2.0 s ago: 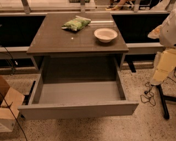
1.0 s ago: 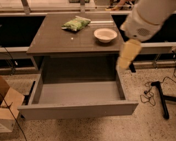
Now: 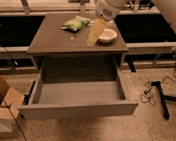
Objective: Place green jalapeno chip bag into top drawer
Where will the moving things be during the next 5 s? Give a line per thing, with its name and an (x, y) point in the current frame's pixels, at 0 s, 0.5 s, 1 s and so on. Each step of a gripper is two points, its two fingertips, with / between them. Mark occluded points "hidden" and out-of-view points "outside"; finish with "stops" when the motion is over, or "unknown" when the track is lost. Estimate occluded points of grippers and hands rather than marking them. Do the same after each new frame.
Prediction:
robot gripper with yellow fingers: (90, 45)/(90, 41) (88, 43)/(88, 39) (79, 41)/(79, 37) (70, 36)/(71, 31) (69, 34)/(69, 29) (69, 32)/(68, 27) (67, 31)/(67, 26) (66, 31)/(66, 26) (64, 30)/(65, 25) (63, 29)/(64, 24) (63, 29)/(64, 23)

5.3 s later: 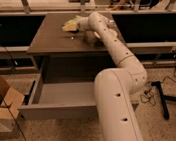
green jalapeno chip bag: (76, 24) (73, 23) (72, 23) (71, 22) (75, 21) (81, 21) (83, 25) (83, 30) (82, 37) (86, 56) (86, 74)
white paper bowl: (106, 35) (106, 35) (106, 35) (106, 35) (106, 35) (106, 35) (107, 35) (109, 34) stops
robot gripper with yellow fingers: (63, 29)/(65, 23) (64, 28)/(65, 22) (66, 26)/(67, 23) (67, 23)/(67, 21) (70, 20)/(71, 18) (76, 17)/(76, 15) (78, 20)/(78, 18) (77, 26)/(77, 25) (78, 34)/(78, 32) (80, 51)/(79, 48) (81, 70)/(81, 68)

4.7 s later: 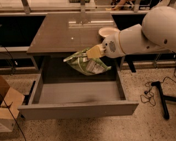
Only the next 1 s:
green jalapeno chip bag: (87, 63) (86, 79) (86, 93)
robot gripper with yellow fingers: (80, 56)/(80, 54) (81, 75)/(81, 73) (81, 90)/(81, 88)

